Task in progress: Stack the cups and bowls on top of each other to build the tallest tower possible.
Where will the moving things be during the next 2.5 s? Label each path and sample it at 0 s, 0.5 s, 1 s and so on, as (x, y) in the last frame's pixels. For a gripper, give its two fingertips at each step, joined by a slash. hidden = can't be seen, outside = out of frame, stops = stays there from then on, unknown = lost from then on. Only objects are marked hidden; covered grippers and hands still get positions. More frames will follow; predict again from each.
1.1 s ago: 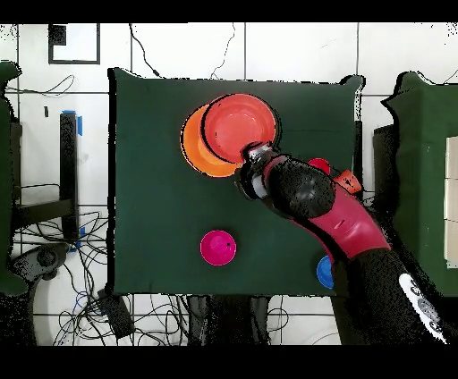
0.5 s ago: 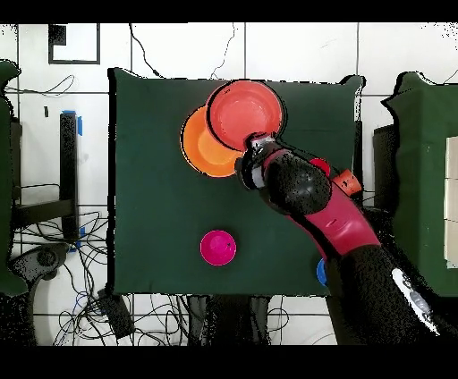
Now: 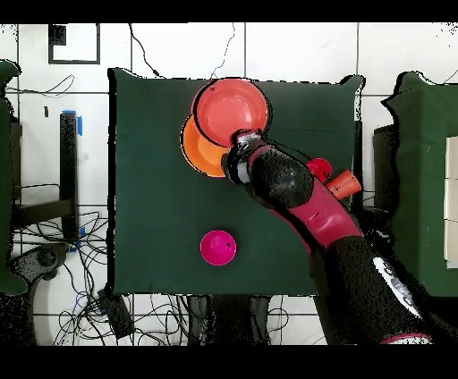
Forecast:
coral red bowl: (231, 112) (216, 107) (210, 108) (211, 109) (228, 111) (239, 113)
gripper: (236, 141)/(236, 141) (223, 136)/(223, 136) (216, 136)/(216, 136) (219, 136)/(219, 136) (236, 140)/(236, 140) (244, 141)/(244, 141)

